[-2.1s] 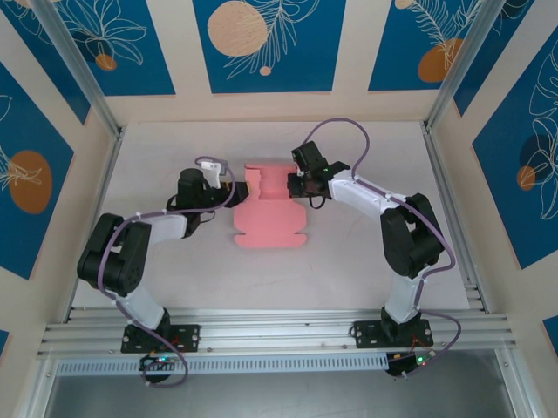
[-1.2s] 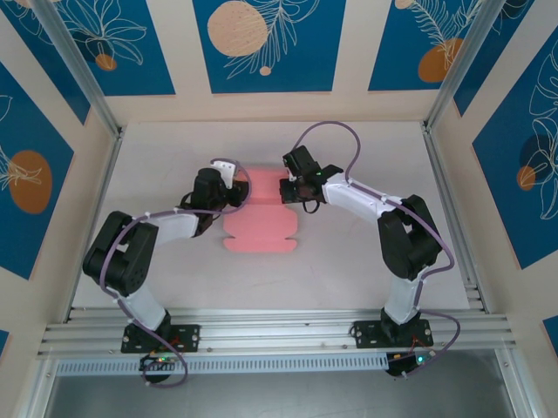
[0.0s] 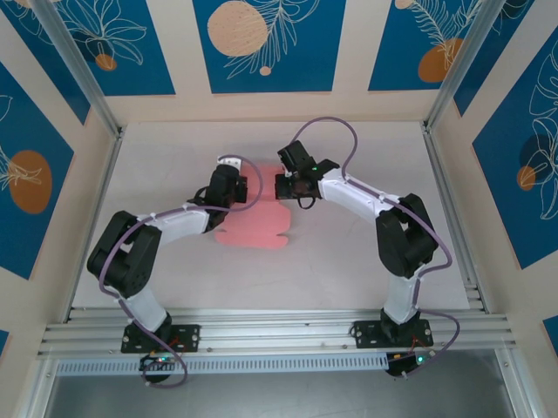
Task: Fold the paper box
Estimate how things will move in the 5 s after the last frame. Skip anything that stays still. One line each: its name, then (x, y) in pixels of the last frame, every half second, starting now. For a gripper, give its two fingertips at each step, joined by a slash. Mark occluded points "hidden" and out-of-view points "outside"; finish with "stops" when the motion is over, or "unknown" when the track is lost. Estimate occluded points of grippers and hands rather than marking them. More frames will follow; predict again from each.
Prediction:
pink paper box: (255, 208) (255, 223) (256, 229) (258, 227) (260, 226) (262, 225) (261, 221) (260, 218) (260, 215) (256, 209) (255, 212)
robot's left gripper: (231, 178)/(240, 179) (229, 200)/(232, 200) (227, 209)/(228, 209) (229, 209)/(230, 209) (229, 210)/(230, 210) (230, 210)/(232, 210) (229, 206)/(232, 206) (230, 203)/(233, 203) (234, 200)/(235, 200) (230, 201)/(231, 201) (224, 203)/(239, 207)
robot's right gripper: (282, 190)/(283, 190) (280, 208)/(280, 208) (277, 209)/(278, 209) (281, 207)/(285, 206) (277, 211)/(283, 210) (282, 210)/(284, 210) (283, 210)/(286, 210) (282, 212)/(284, 211) (282, 211)/(284, 211) stops

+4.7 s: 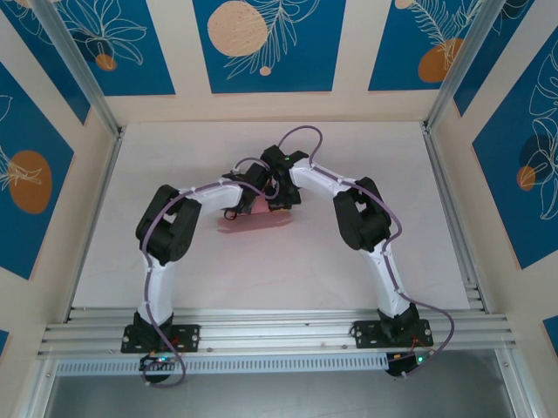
pink paper box: (255, 207) (255, 215) (255, 222) (255, 225) (255, 225) (255, 226) (253, 225) (253, 220) (264, 215) (267, 213) (268, 197)
robot's left gripper: (228, 202)/(231, 203) (228, 194)/(249, 197) (209, 186)/(231, 184) (202, 201)/(222, 197) (218, 206)/(232, 203) (222, 211)/(235, 208) (222, 211)/(236, 206) (218, 206)/(234, 201) (216, 187)/(233, 189) (225, 201)/(238, 204) (227, 211)/(238, 211)
robot's right gripper: (275, 210)/(278, 210) (277, 214)/(281, 213) (272, 219)/(276, 217) (258, 205)/(270, 195) (254, 182)/(274, 170) (284, 217)/(316, 221) (269, 221)/(283, 225) (276, 208)/(279, 208) (279, 186)/(280, 185) (275, 183)/(275, 182) (265, 175)/(268, 169)

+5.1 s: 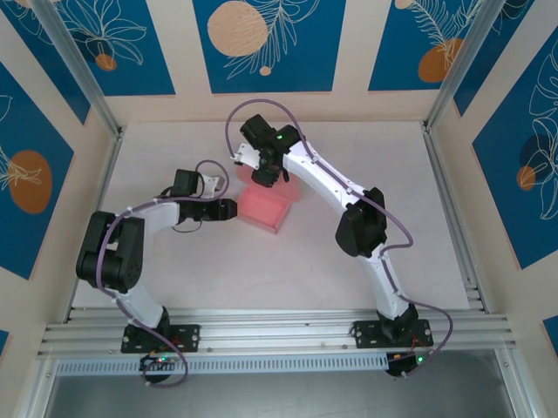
robot's left gripper: (227, 211)/(238, 211) (226, 204)/(237, 203) (233, 194)/(245, 195) (239, 203)/(249, 204) (235, 209)/(250, 208) (219, 159)/(234, 165) (232, 163)/(243, 169) (243, 166)/(250, 171) (250, 171)/(251, 172) (250, 165)/(250, 165) (250, 165)/(250, 165)
robot's right gripper: (264, 179)/(268, 168) (263, 157)/(281, 139) (292, 202)/(317, 204) (275, 207)/(298, 212) (288, 188)/(311, 190) (299, 171)/(318, 170) (295, 170)/(309, 169) (292, 173)/(304, 172) (296, 178)/(301, 178) (292, 171)/(295, 170) (307, 165)/(317, 163)

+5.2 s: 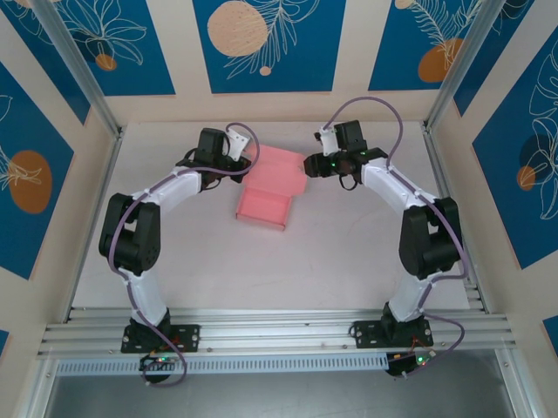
pink paper box: (271, 185) (270, 182) (269, 179) (269, 175) (269, 173) (266, 175) (264, 175) (262, 181) (258, 187) (254, 193) (250, 199)
robot's left gripper: (250, 164)/(250, 164) (250, 165)/(250, 165) (244, 165)/(244, 165) (246, 159)/(246, 159) (246, 161)/(246, 161) (244, 166)/(244, 166) (245, 159)/(245, 159) (241, 169)/(241, 169) (239, 174)/(242, 174) (231, 190)/(250, 187) (217, 206)/(242, 201)
robot's right gripper: (306, 166)/(318, 164) (293, 177)/(305, 174) (289, 169)/(295, 167) (291, 159)/(295, 158) (290, 159)/(291, 159) (288, 165)/(288, 165) (288, 162)/(289, 162) (285, 169)/(285, 169) (284, 176)/(284, 176) (279, 185)/(279, 185) (277, 187)/(278, 187)

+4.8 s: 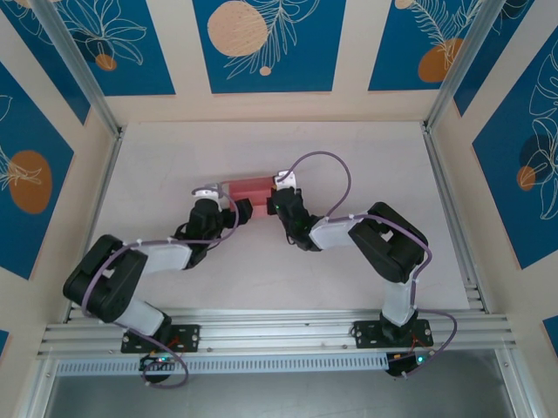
pink paper box: (251, 198) (248, 201) (248, 204) (248, 207) (249, 212) stops
robot's left gripper: (222, 206)/(247, 201) (202, 187)/(229, 184) (239, 156)/(254, 159) (260, 173)/(269, 176) (256, 196)/(264, 197) (256, 197)/(264, 198) (255, 190)/(263, 190) (247, 196)/(255, 197) (245, 208)/(252, 208) (244, 212)/(250, 212) (240, 206)/(250, 206)
robot's right gripper: (277, 187)/(278, 187) (276, 189)/(276, 189) (275, 192)/(275, 191) (275, 194)/(275, 194) (272, 210)/(285, 205) (273, 214)/(291, 206) (282, 202)/(303, 195) (278, 166)/(296, 164) (271, 194)/(285, 193) (275, 212)/(288, 211) (273, 209)/(287, 208)

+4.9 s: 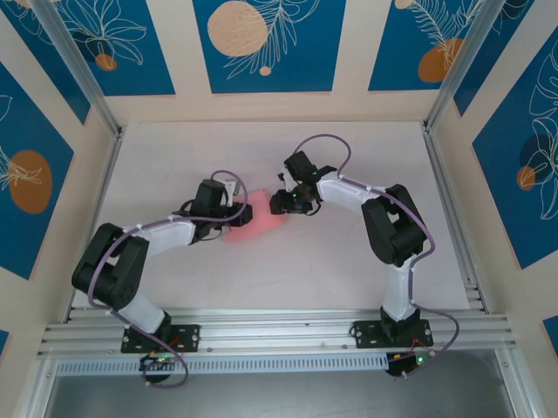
robot's left gripper: (242, 211)/(250, 211) (210, 193)/(222, 191) (203, 201)/(214, 197) (203, 201)/(214, 197) (202, 203)/(213, 199) (198, 202)/(209, 198) (191, 204)/(202, 199) (192, 208)/(203, 203) (196, 209)/(207, 204) (208, 210)/(223, 205) (222, 210)/(232, 208)
robot's right gripper: (274, 211)/(287, 210) (261, 221)/(275, 208) (257, 234)/(264, 214) (254, 239)/(259, 218) (255, 239)/(258, 224) (249, 224)/(249, 223) (249, 212)/(249, 212) (252, 229)/(252, 229) (250, 245)/(252, 237) (244, 235)/(251, 219) (277, 196)/(296, 192)

